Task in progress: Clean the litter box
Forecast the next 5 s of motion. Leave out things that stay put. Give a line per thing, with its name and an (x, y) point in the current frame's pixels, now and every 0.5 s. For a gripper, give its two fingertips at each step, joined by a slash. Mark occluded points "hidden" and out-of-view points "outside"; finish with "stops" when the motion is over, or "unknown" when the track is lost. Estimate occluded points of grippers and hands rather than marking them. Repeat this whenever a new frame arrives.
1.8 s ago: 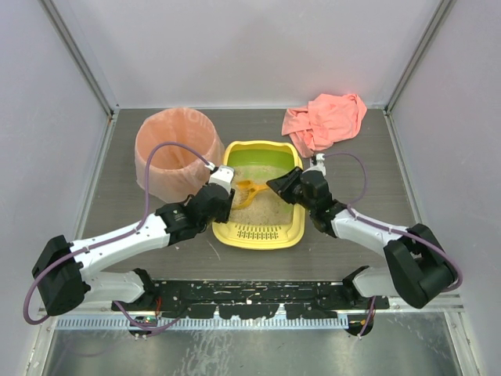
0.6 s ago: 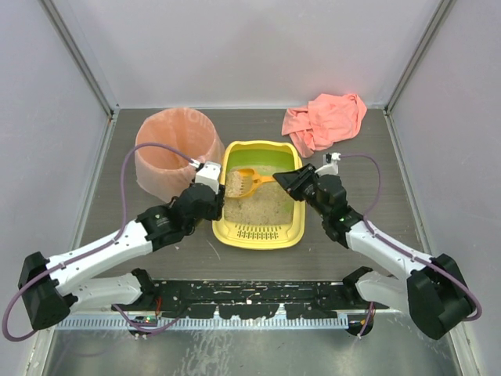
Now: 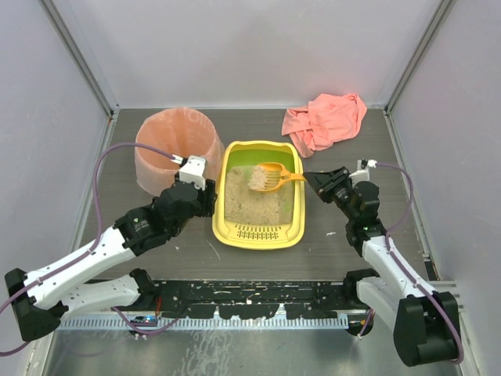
orange slotted litter scoop: (276, 177) (277, 178) (276, 173) (274, 161) (265, 162) (256, 165) (250, 168) (248, 172) (249, 174) (251, 175) (263, 172)
robot's left gripper: (199, 190)/(215, 194) (198, 191)/(214, 195) (201, 192)/(216, 196) (205, 195)/(221, 200) (215, 198)/(228, 202) (216, 200)/(228, 203) (216, 201)/(227, 204) (216, 201)/(227, 204) (210, 194)/(228, 199) (203, 185)/(226, 191) (195, 183)/(221, 189)
robot's right gripper: (305, 173)/(307, 176) (309, 178)/(309, 181) (311, 177)/(311, 179) (302, 154)/(304, 156) (278, 153)/(282, 154) (267, 151)/(271, 152) (260, 159)/(263, 161) (259, 165)/(262, 166) (263, 166)/(265, 168) (271, 166)/(274, 168) (288, 163)/(290, 165)

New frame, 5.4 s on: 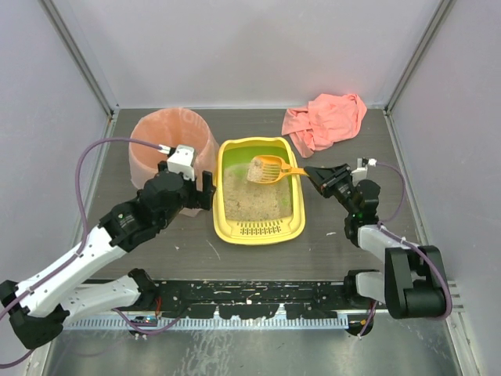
orange slotted litter scoop: (275, 170) (272, 170) (270, 171) (270, 172) (268, 170) (249, 138) (210, 113) (191, 118) (208, 113) (263, 138) (277, 170)
robot's left gripper: (186, 180)/(213, 187) (167, 174)/(196, 180) (158, 175)/(190, 181) (135, 175)/(169, 175) (130, 178)/(164, 177) (126, 186)/(159, 182) (115, 193)/(148, 186) (116, 194)/(148, 187) (124, 192)/(157, 187) (182, 190)/(208, 195) (206, 191)/(229, 197)
robot's right gripper: (306, 168)/(306, 171) (303, 167)/(302, 170) (301, 170)/(301, 172) (300, 169)/(300, 172) (300, 167)/(300, 170) (286, 134)/(287, 137) (233, 101)/(236, 102) (204, 110)/(207, 106) (223, 110)/(228, 106) (277, 129)/(283, 127) (283, 161)/(288, 160)

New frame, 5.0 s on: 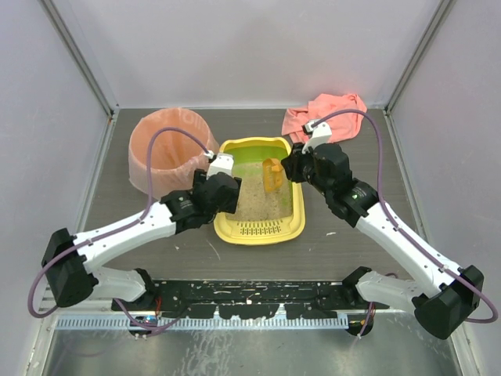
orange slotted litter scoop: (278, 173) (276, 177) (278, 180) (278, 183) (274, 186) (264, 191) (257, 193) (256, 195) (260, 198) (267, 188) (283, 181)
yellow and green litter box: (258, 191) (258, 191) (259, 193) (262, 198) (266, 203) stops
robot's left gripper: (207, 191)/(230, 196) (212, 185)/(226, 188) (218, 183)/(224, 185) (226, 183)/(232, 185) (224, 178)/(239, 184) (220, 199)/(229, 203) (224, 203)/(230, 205) (221, 202)/(229, 205) (213, 190)/(231, 197) (192, 179)/(215, 187) (179, 180)/(203, 187)
robot's right gripper: (283, 161)/(288, 160) (283, 165)/(288, 164) (285, 167)/(290, 167) (288, 170)/(293, 170) (283, 170)/(288, 171) (275, 175)/(280, 177) (267, 181)/(271, 183) (272, 188)/(275, 191) (278, 192)/(281, 194) (291, 186)/(293, 188) (312, 182)/(314, 185)

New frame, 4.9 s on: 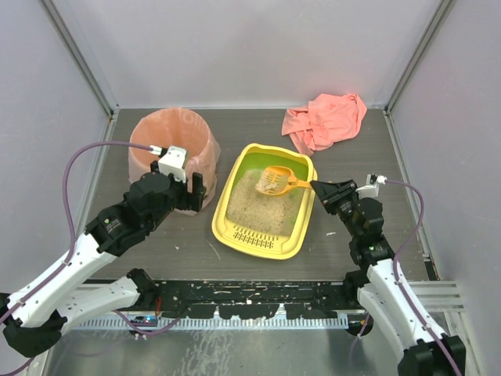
orange slotted litter scoop: (283, 181) (283, 179) (282, 181) (279, 181) (255, 155) (205, 123) (204, 111) (228, 97) (276, 143) (281, 175) (268, 171)
robot's left gripper: (180, 180)/(204, 187) (175, 180)/(199, 187) (169, 178)/(195, 185) (151, 178)/(184, 183) (126, 190)/(160, 189) (112, 209)/(145, 203) (111, 210)/(144, 204) (122, 208)/(154, 204) (142, 200)/(173, 199) (171, 198)/(200, 201) (208, 197)/(229, 203)
robot's right gripper: (312, 182)/(313, 185) (317, 180)/(317, 182) (315, 181)/(316, 184) (312, 179)/(312, 181) (289, 147)/(290, 149) (227, 107)/(230, 107) (203, 108)/(207, 103) (237, 98)/(243, 94) (292, 138)/(297, 137) (287, 167)/(292, 167) (276, 152)/(281, 153)

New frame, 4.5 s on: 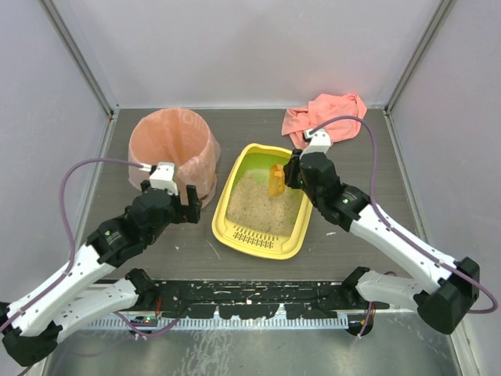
orange slotted litter scoop: (281, 178) (267, 170) (260, 171) (257, 183) (255, 194) (257, 194) (262, 186) (277, 181) (275, 186) stops
robot's left gripper: (172, 198)/(200, 201) (208, 197)/(229, 203) (220, 203)/(233, 207) (222, 204)/(231, 207) (222, 204)/(230, 207) (222, 204)/(230, 207) (214, 192)/(234, 199) (201, 189)/(223, 196) (190, 186)/(213, 192) (187, 185)/(210, 191) (175, 185)/(200, 190)
robot's right gripper: (287, 167)/(292, 167) (276, 152)/(281, 152) (266, 154)/(270, 155) (264, 171)/(268, 171) (266, 191)/(270, 193) (274, 196)/(277, 198) (280, 190)/(283, 192) (305, 189)/(307, 191) (305, 195)/(305, 197) (308, 194)/(308, 196) (307, 190)/(308, 192)

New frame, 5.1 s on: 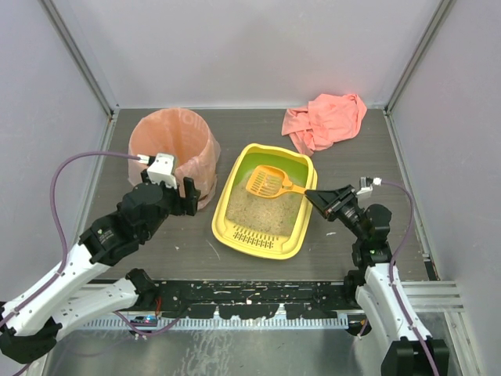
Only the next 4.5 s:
orange slotted litter scoop: (275, 183) (273, 166) (259, 149) (201, 128) (192, 122) (211, 128) (271, 161) (272, 200) (261, 206) (258, 208)
robot's left gripper: (174, 185)/(198, 190) (172, 186)/(197, 191) (141, 186)/(171, 187) (111, 206)/(142, 201) (107, 214)/(137, 207) (118, 211)/(149, 206) (135, 204)/(167, 201) (138, 204)/(169, 201) (141, 201)/(173, 202) (117, 203)/(151, 200)
robot's right gripper: (307, 191)/(307, 193) (307, 189)/(307, 191) (298, 154)/(298, 156) (223, 123)/(226, 123) (199, 121)/(203, 117) (228, 127)/(233, 123) (285, 175)/(290, 175) (287, 200)/(295, 201) (310, 183)/(337, 187) (335, 181)/(366, 185)

